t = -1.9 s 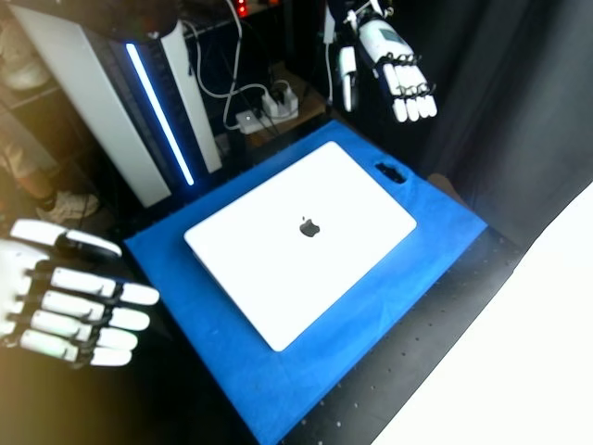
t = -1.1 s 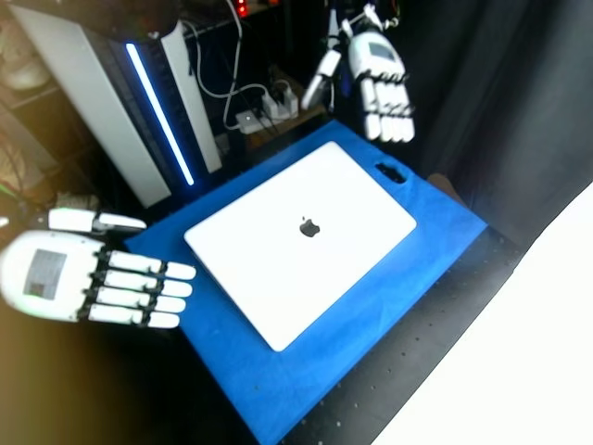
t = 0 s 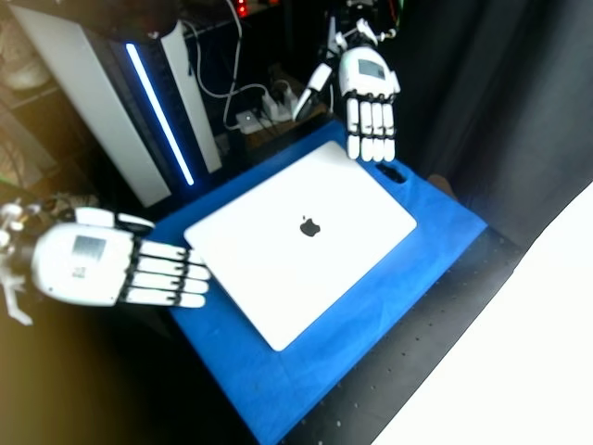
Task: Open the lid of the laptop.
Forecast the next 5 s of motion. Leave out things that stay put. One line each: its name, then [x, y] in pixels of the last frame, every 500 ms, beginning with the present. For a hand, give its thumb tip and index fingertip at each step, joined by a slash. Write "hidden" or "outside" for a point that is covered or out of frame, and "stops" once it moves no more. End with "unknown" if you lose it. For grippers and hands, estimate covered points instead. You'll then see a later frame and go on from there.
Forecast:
silver laptop: [300, 242] [301, 242] [302, 240] [306, 236] [313, 230] [316, 228] [319, 229] [329, 230] [337, 231] stops
left robot hand: [153, 226]/[205, 259] [158, 229]/[207, 257] [163, 226]/[210, 251] [169, 222]/[216, 241] [179, 215]/[226, 232] [183, 215]/[231, 231] [184, 217]/[232, 231] [187, 215]/[238, 230] [190, 212]/[243, 228] [191, 211]/[245, 227] [212, 210]/[262, 221]
right robot hand: [295, 120]/[353, 158] [291, 125]/[347, 163] [291, 128]/[345, 166] [293, 131]/[346, 169] [287, 139]/[340, 180] [277, 157]/[324, 200] [279, 169]/[318, 214] [291, 172]/[339, 225] [300, 170]/[359, 230] [306, 172]/[367, 234] [309, 175]/[370, 238]

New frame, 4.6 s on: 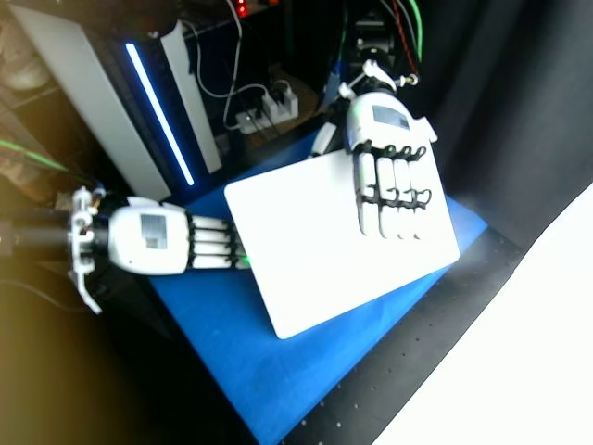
silver laptop: [339, 231] [340, 233] [340, 236] [343, 238] [349, 245] [356, 252] [360, 256] [364, 260] [392, 265] [383, 267] [385, 266]
left robot hand: [191, 211]/[246, 227] [218, 209]/[267, 220] [245, 207]/[288, 213] [255, 207]/[293, 211] [256, 207]/[294, 211] [252, 207]/[294, 212] [247, 208]/[294, 214] [243, 209]/[294, 216] [242, 206]/[293, 212] stops
right robot hand: [307, 172]/[369, 235] [309, 175]/[370, 239] [312, 178]/[372, 243] [323, 185]/[391, 256] [347, 197]/[439, 290] [370, 206]/[483, 316] [387, 212]/[512, 328] [404, 218]/[542, 339] [423, 211]/[581, 327] [396, 211]/[524, 306] [395, 206]/[532, 276]

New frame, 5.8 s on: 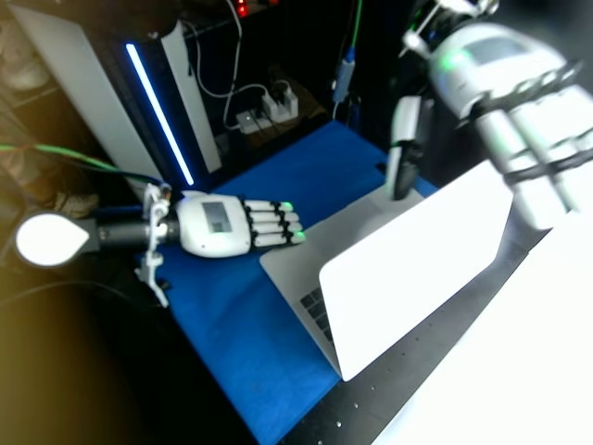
left robot hand: [244, 202]/[293, 207] [260, 199]/[307, 208] [276, 202]/[325, 207] [281, 207]/[328, 213] [285, 212]/[332, 220] [285, 211]/[332, 218] [286, 210]/[333, 217] [285, 210]/[334, 218] [270, 218]/[326, 235] [241, 233]/[296, 268] [191, 235]/[234, 298]
right robot hand: [394, 198]/[545, 227] [414, 207]/[576, 248] [412, 210]/[571, 259] [442, 210]/[582, 261] [473, 209]/[591, 264] [496, 215]/[591, 284] [523, 211]/[591, 283] [496, 202]/[582, 255] [391, 183]/[518, 199] [342, 137]/[444, 122] [339, 100]/[444, 80]

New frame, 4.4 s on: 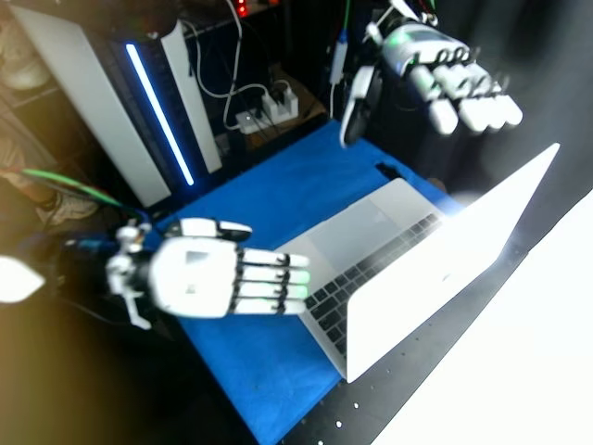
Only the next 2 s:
left robot hand: [251, 232]/[308, 261] [202, 238]/[250, 297] [146, 223]/[169, 304] [130, 177]/[146, 230] [113, 131]/[123, 156]
right robot hand: [345, 146]/[448, 132] [329, 103]/[430, 83] [381, 88]/[500, 68] [369, 65]/[480, 38] [358, 42]/[461, 7]

